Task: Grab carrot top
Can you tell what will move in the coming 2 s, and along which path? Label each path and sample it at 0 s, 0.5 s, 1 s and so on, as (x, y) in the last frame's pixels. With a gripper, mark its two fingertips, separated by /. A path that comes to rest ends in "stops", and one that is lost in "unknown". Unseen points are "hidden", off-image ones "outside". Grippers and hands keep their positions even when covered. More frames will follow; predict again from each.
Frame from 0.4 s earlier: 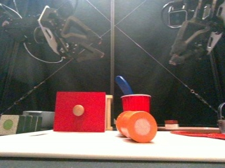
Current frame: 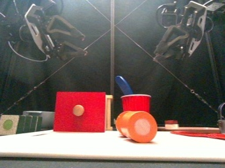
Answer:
left gripper: (84, 38)/(86, 53) (81, 41)/(84, 55) (84, 43)/(86, 56) (84, 41)/(87, 54) (84, 40)/(87, 53)
right gripper: (156, 60)/(155, 60) (154, 57)/(154, 64) (161, 79)/(168, 85) (136, 96)/(160, 105) (117, 110)/(154, 120)

